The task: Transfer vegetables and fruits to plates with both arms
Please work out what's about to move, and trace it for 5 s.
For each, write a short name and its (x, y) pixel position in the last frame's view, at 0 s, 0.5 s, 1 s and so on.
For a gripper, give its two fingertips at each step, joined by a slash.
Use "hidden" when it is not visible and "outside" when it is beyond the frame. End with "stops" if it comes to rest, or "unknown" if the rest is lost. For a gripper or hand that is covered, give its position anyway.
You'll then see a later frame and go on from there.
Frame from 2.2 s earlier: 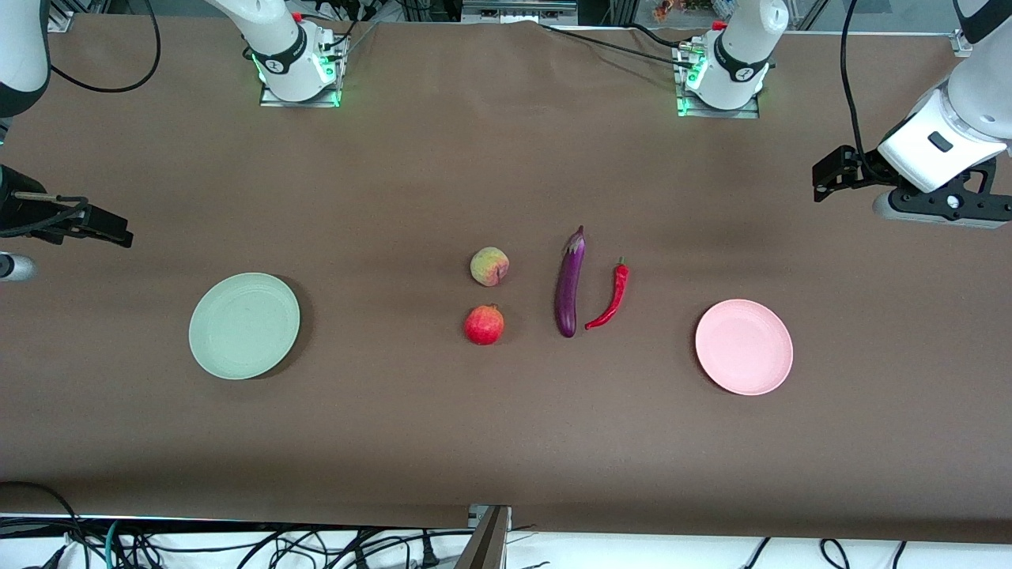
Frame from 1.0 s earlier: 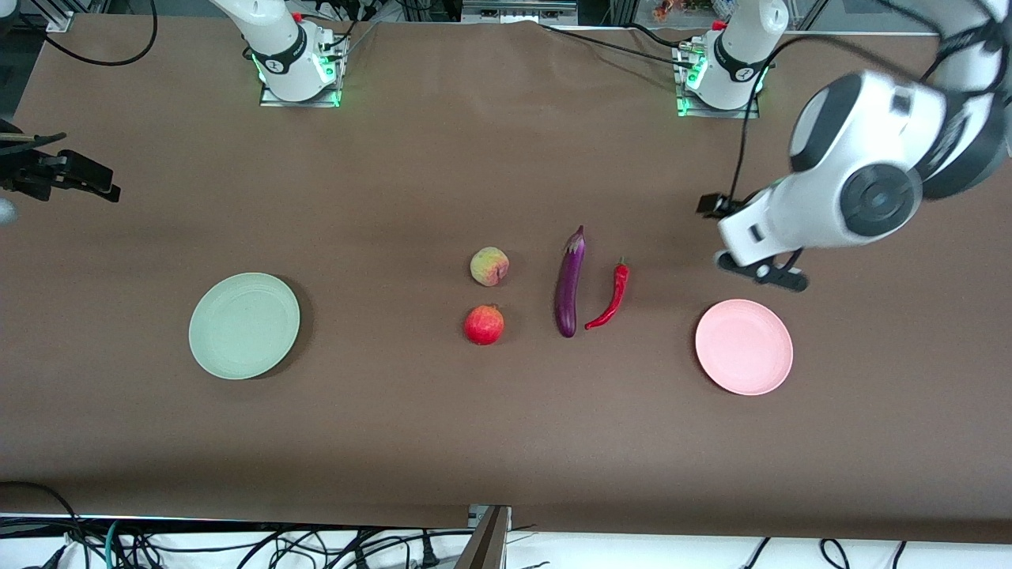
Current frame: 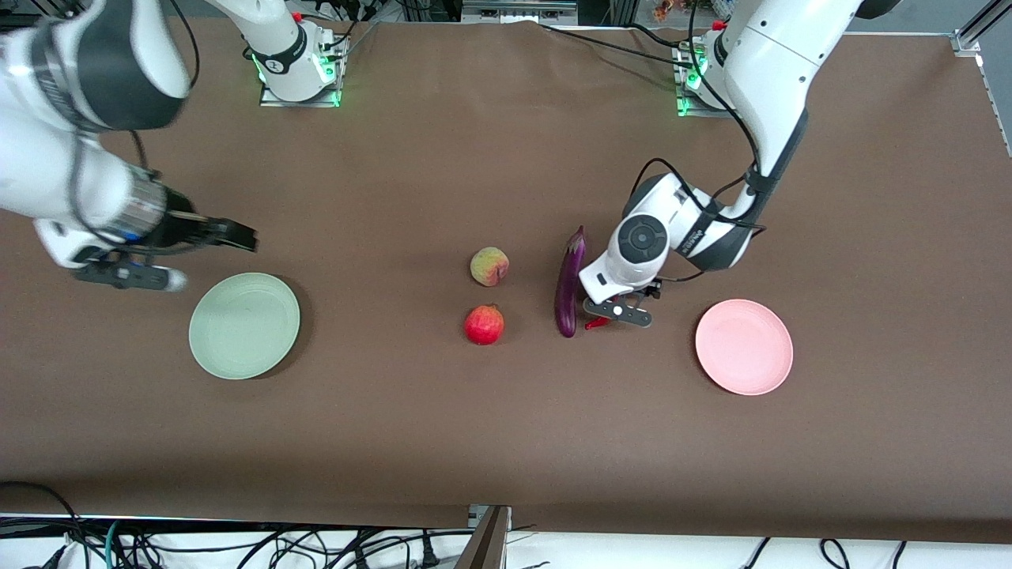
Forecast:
yellow-pink peach: (490, 266) (490, 266) (490, 266) (490, 266) (490, 266) (490, 266) (487, 266) (417, 267) (293, 284) (223, 307) (220, 317)
red chili pepper: (613, 297) (642, 304) (671, 311) (704, 322) (747, 349) (760, 354) stops
robot's left gripper: (600, 281)/(640, 292) (603, 285)/(629, 292) (630, 294)/(638, 296) (714, 308)/(723, 311) (752, 337)/(761, 340) (753, 338)/(782, 348) (719, 329)/(765, 344) (652, 300)/(696, 312) (562, 266)/(603, 276) (545, 269)/(584, 279) (553, 274)/(585, 283)
robot's right gripper: (201, 240)/(253, 247) (345, 265)/(392, 280) (436, 272)/(477, 287) (466, 272)/(504, 287) (469, 269)/(506, 283) (474, 265)/(510, 278) (478, 265)/(508, 275) (413, 262)/(448, 270) (227, 297)/(263, 302) (206, 311)/(240, 317) (198, 319)/(232, 326)

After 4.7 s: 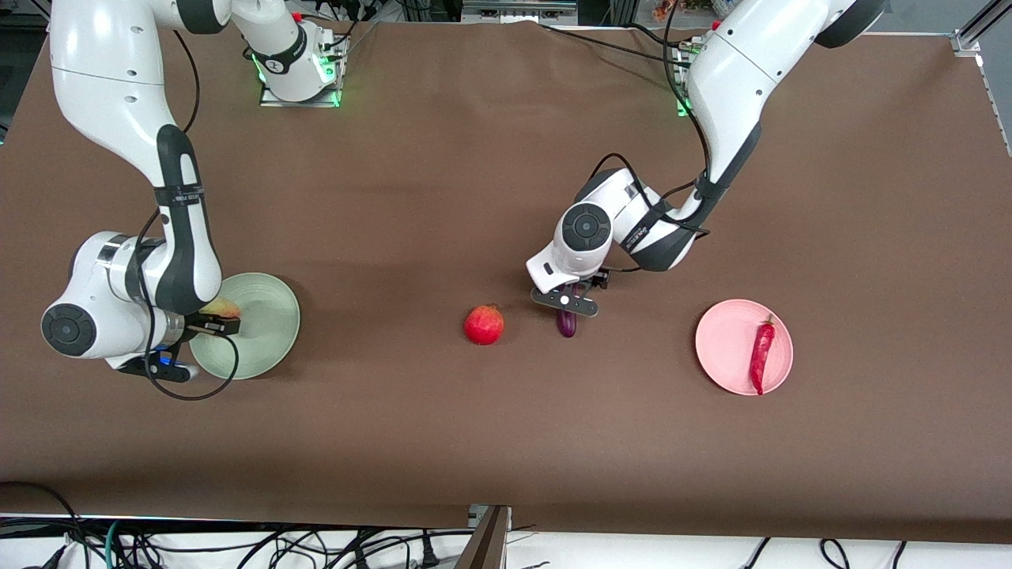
red pomegranate: (484, 324) (484, 324) (484, 324) (484, 324) (484, 324) (484, 324) (484, 324) (484, 324) (466, 325) (430, 327) (377, 323)
purple eggplant: (569, 284) (590, 287) (690, 302) (735, 319) (731, 324) stops
robot's left gripper: (549, 272)/(588, 283) (565, 279)/(585, 284) (672, 284)/(689, 287) (753, 317)/(770, 323) (734, 320)/(766, 331) (742, 310)/(792, 324) (829, 233)/(899, 240) (861, 219)/(927, 219) (849, 196)/(914, 198) stops
robot's right gripper: (199, 316)/(233, 323) (199, 320)/(234, 327) (199, 325)/(243, 330) (298, 317)/(344, 320) (410, 319)/(454, 327) (450, 320)/(492, 328) (458, 321)/(498, 329) (464, 321)/(504, 328) (471, 326)/(505, 332) (434, 321)/(470, 326) (271, 320)/(310, 321)

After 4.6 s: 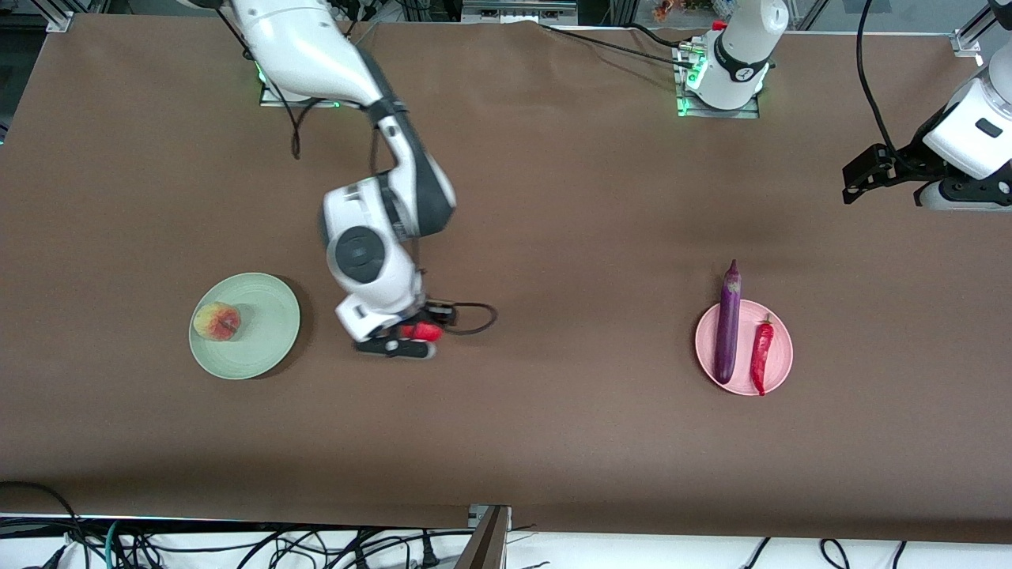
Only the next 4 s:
red pomegranate: (421, 327) (362, 322) (303, 316) (256, 311) stops
robot's right gripper: (404, 320)/(441, 324) (244, 319)/(283, 320) (237, 312)/(273, 316) (219, 314)/(263, 319) (137, 286)/(190, 287) (73, 239)/(135, 236) (64, 206)/(125, 198) (67, 186)/(130, 175) (74, 179)/(138, 171)

